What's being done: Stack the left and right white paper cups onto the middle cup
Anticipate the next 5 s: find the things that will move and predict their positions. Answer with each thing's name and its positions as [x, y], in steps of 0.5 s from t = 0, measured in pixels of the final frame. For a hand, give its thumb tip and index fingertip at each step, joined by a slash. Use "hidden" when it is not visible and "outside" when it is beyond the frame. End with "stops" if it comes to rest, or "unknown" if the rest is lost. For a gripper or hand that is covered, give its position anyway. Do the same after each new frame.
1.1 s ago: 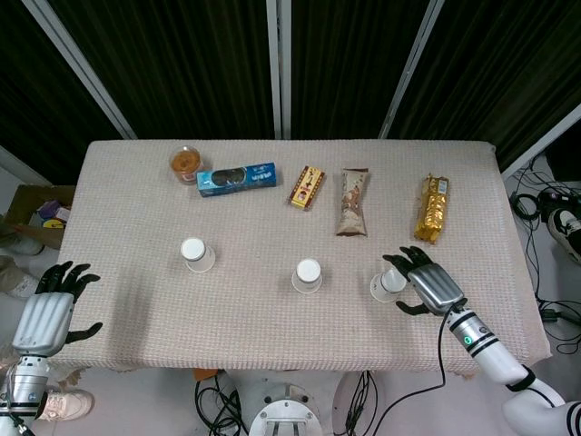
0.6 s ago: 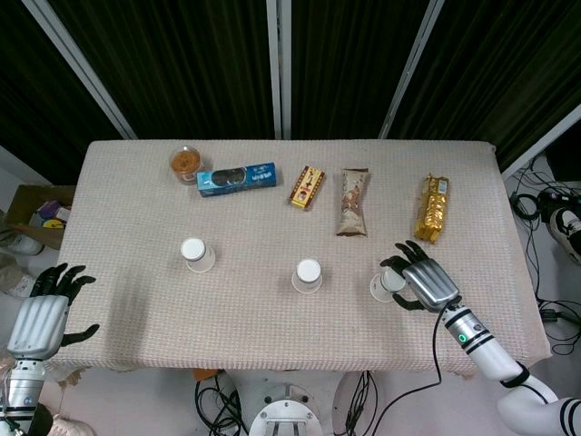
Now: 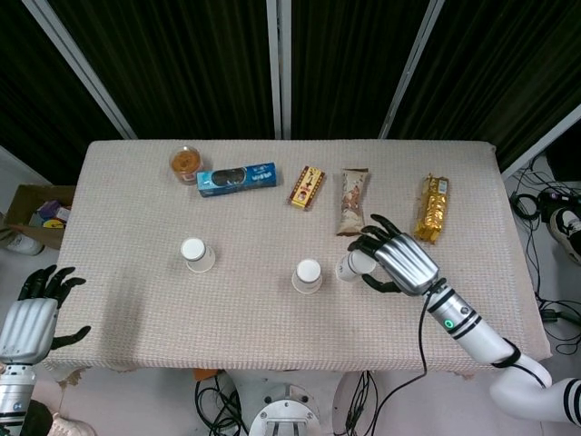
white paper cup: [355, 264] [317, 265] [308, 270] stops
white paper cup: [197, 254] [197, 254] [197, 254] [197, 254] [197, 254] [197, 253] [210, 252] [248, 256] [293, 264] [306, 265] [306, 268]
left robot hand: [90, 328]/[85, 281] [88, 327]/[83, 281] [90, 326]/[86, 279] [109, 311]/[107, 264] [155, 283]/[161, 237] [191, 268]/[201, 231] [205, 263]/[212, 236] [243, 268]/[251, 241] [287, 274]/[301, 248] [302, 275]/[315, 249] [302, 277]/[316, 251]
right robot hand: [362, 275]/[349, 249] [324, 273]/[307, 249] [315, 277]/[296, 253] [330, 278]/[307, 244] [384, 276]/[365, 222] [434, 278]/[432, 218] [448, 282]/[451, 223] [462, 286]/[471, 227] [471, 290]/[485, 231] [474, 291]/[489, 232] [475, 292]/[491, 233]

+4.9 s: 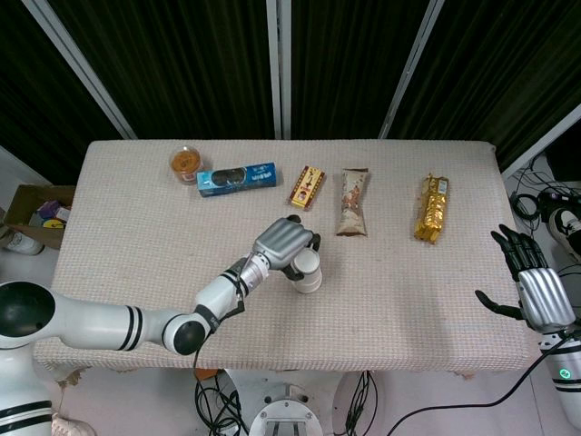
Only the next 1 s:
left robot hand: [303, 275]/[316, 250] [296, 285]/[316, 254] [238, 246]/[252, 198]

